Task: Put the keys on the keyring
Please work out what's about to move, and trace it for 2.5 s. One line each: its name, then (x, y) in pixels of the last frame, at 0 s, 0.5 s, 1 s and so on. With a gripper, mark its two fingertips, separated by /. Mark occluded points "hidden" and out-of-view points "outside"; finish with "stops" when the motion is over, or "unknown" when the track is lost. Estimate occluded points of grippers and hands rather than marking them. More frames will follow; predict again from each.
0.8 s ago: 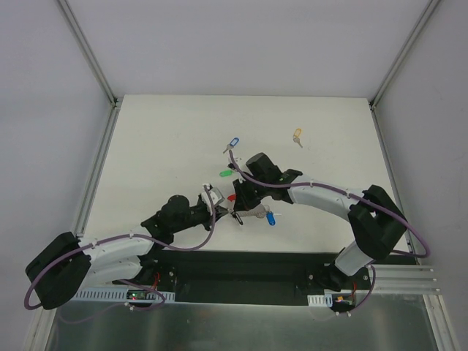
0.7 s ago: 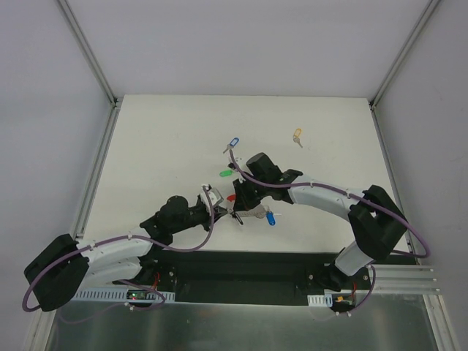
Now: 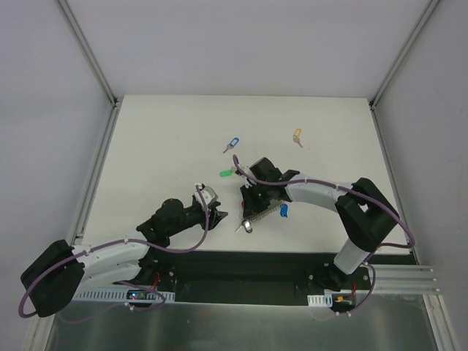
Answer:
metal keyring holder with red handle: (260, 205) (266, 200) (277, 192) (284, 186) stops
key with black tag: (246, 226) (250, 220) (264, 214) (272, 210) stops
key with blue tag: (284, 211) (288, 204) (298, 191) (304, 182) stops
robot's left gripper: (221, 203)/(227, 211) (203, 182)/(224, 195) (175, 177)/(199, 179) (139, 170)/(166, 169) (125, 176)/(154, 174) unknown
robot's right gripper: (244, 216)/(244, 216) (257, 211)/(257, 211) (286, 193)/(293, 192) (330, 171)/(357, 177) (366, 186)/(395, 200) unknown

